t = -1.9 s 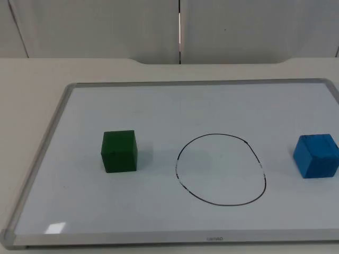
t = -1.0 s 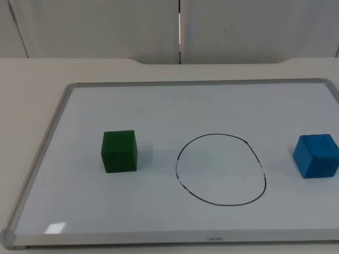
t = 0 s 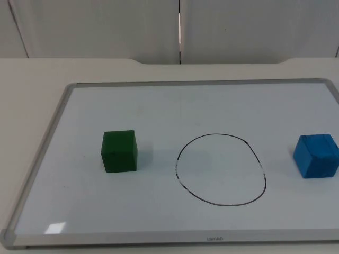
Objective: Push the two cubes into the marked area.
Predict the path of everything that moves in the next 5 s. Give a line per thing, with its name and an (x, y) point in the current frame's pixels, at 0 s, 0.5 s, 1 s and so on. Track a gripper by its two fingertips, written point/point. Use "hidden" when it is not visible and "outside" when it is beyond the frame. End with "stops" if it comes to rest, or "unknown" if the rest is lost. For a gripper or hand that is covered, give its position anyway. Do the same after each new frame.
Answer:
green cube: (120, 151) (120, 151) (120, 151) (120, 151) (120, 151) (120, 151) (120, 151) (120, 151) (120, 151) (124, 152) (131, 153)
robot's left gripper: outside outside outside outside (64, 47)/(65, 47) (96, 80)/(96, 80) (79, 118)/(79, 118) (88, 137)/(88, 137) (93, 154)/(93, 154) (107, 154)/(107, 154) (114, 156)/(114, 156)

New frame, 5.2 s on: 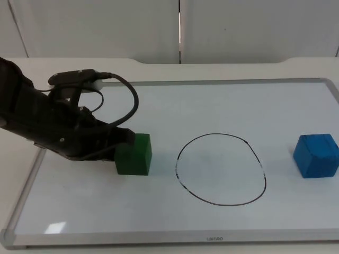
green cube: (133, 154) (143, 156) (154, 159) (157, 160) (166, 163) (170, 163) (179, 164) (194, 167) (200, 166) (207, 167) (212, 168)
robot's left gripper: (115, 156)/(115, 156) (125, 156)/(125, 156) (135, 161)/(135, 161) (138, 163)/(138, 163) (148, 167)/(148, 167) (150, 167)/(150, 167) (163, 168)/(163, 168) (171, 169)/(171, 169) (180, 162)/(180, 162) (190, 164)/(190, 164) (190, 161)/(190, 161)

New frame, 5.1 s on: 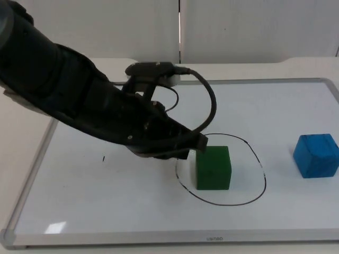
robot's left gripper: (188, 149)/(188, 149) outside outside outside outside outside outside stops

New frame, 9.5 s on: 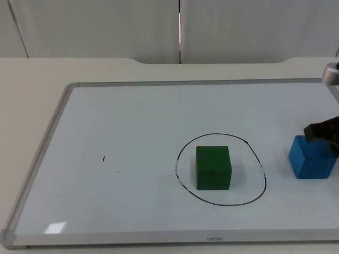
blue cube: (312, 157) (301, 160) (292, 161) (283, 161) (274, 161) (265, 162) (254, 164) (245, 165) (240, 165) stops
robot's right gripper: outside outside outside (327, 156)/(327, 156) (314, 165)/(314, 165) (307, 157)/(307, 157) (294, 158)/(294, 158) (279, 150)/(279, 150) (295, 147)/(295, 147) outside outside

